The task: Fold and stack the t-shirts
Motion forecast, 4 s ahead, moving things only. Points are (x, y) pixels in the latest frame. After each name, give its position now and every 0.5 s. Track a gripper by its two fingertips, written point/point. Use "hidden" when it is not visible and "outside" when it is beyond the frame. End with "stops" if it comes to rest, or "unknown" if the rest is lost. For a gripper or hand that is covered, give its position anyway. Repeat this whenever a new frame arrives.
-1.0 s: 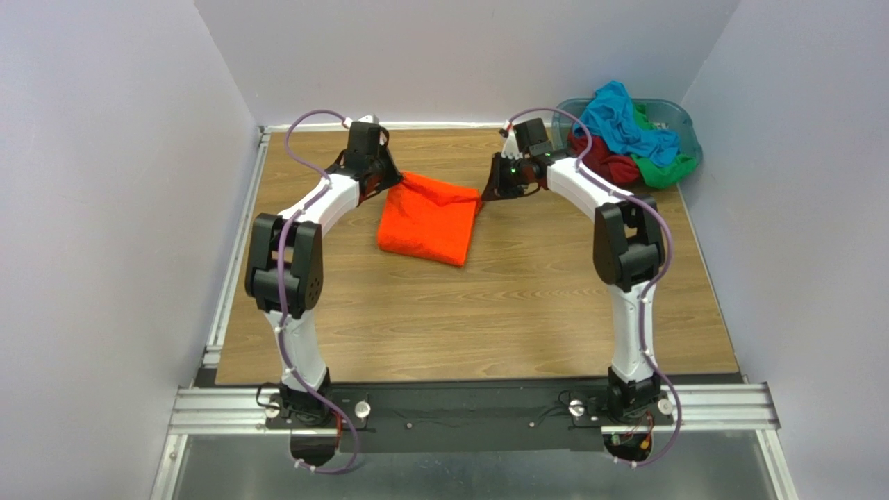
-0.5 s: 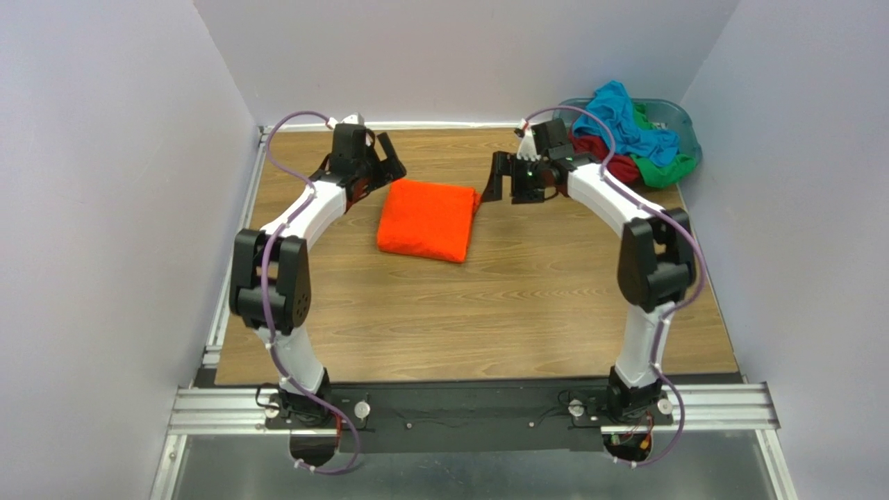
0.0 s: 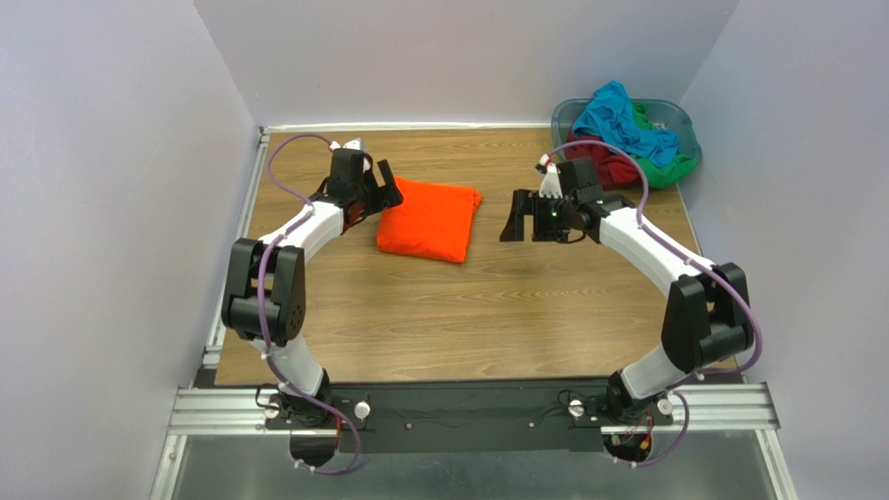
folded orange t-shirt: (428, 221) (428, 221) (427, 220) (421, 216) (372, 193) (328, 171) (315, 166) stops
left gripper: (403, 201)/(372, 212) (405, 211)/(378, 220) (400, 219)/(385, 224) (394, 210)/(387, 215) (350, 186)/(345, 191) (308, 160)/(303, 163) (297, 153)/(291, 156) (300, 141)/(271, 153) (358, 151)/(327, 164)
right gripper: (500, 240)/(532, 240) (503, 242)/(536, 242) (504, 243)/(538, 243) (506, 243)/(539, 243) (509, 240)/(542, 242) (515, 239)/(546, 240) (519, 238)/(547, 239) stops

